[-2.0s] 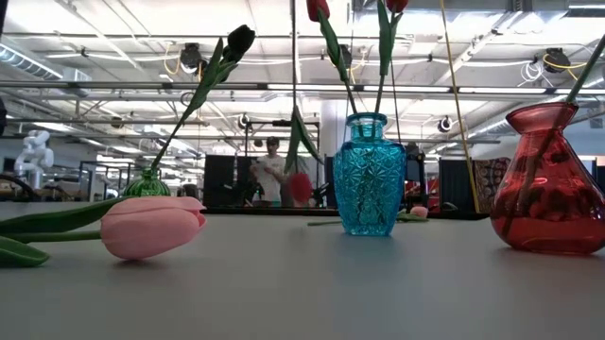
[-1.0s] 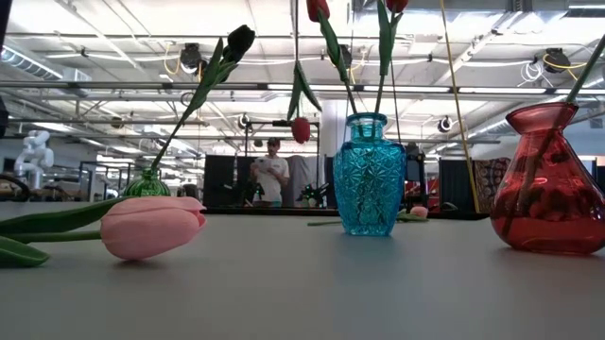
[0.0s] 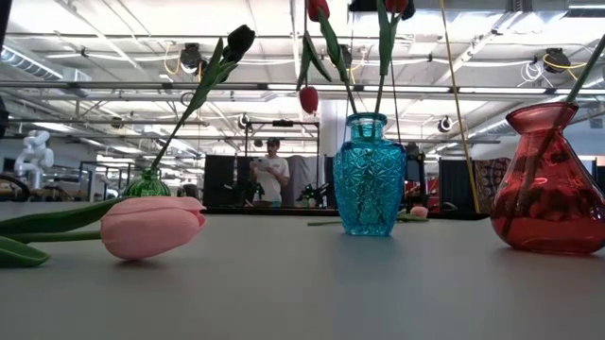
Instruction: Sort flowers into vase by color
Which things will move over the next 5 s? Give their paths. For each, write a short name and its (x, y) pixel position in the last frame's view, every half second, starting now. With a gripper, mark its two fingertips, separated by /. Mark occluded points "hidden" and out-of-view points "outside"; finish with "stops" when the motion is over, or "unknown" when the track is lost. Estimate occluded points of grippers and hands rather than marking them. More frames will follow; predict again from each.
red tulip: (309, 59) (311, 53) (313, 48) (315, 48) (317, 51) (316, 49) (333, 45) (364, 21) hidden hidden hidden
robot's right gripper: outside/(345, 20) (304, 7)/(318, 30) (300, 28)/(315, 47) (298, 34)/(313, 51) (303, 40)/(308, 46) (304, 43)/(304, 43) (318, 40)/(318, 40) outside outside outside outside

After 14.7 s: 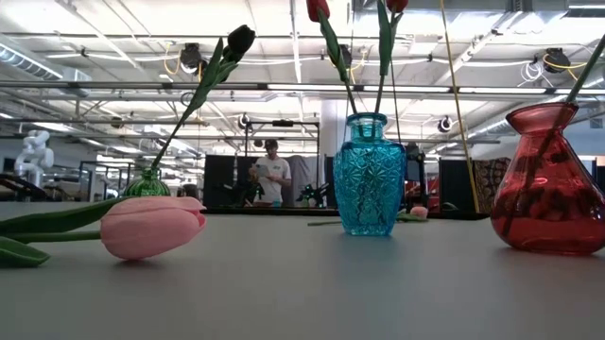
red tulip: hidden (228, 15) hidden hidden hidden (367, 46) (368, 60) (364, 62) (368, 61) (384, 55) (391, 51)
robot's left gripper: outside outside outside outside outside (372, 1)/(373, 1) (371, 16)/(372, 16) (362, 45)/(363, 44) (371, 43)/(372, 42) (374, 46)/(395, 30) (366, 29)/(386, 10)

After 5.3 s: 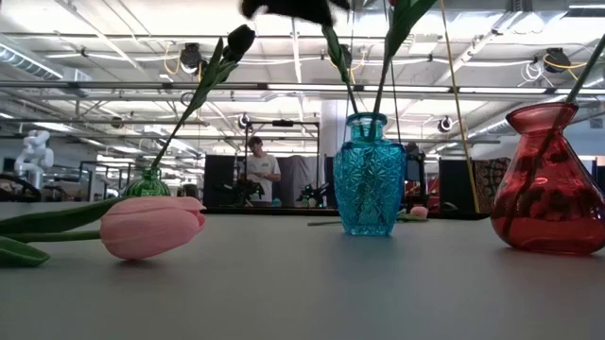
pink tulip: (99, 230) (99, 230) (99, 230) (99, 230) (100, 230) (102, 230) (95, 230) (100, 232) (105, 230) (164, 110) (229, 43)
robot's left gripper: (332, 19)/(347, 4) (259, 18)/outside (165, 21)/outside (31, 113)/outside outside outside outside outside outside (52, 113)/(52, 113) outside

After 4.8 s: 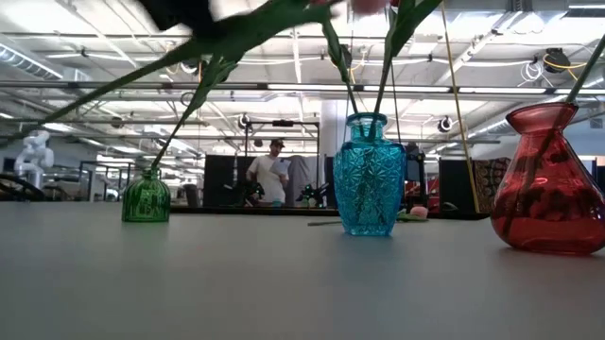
pink tulip: (222, 40) (240, 48) hidden hidden hidden hidden hidden hidden hidden hidden hidden
robot's left gripper: (209, 39)/(209, 39) outside outside outside outside outside outside outside outside outside outside

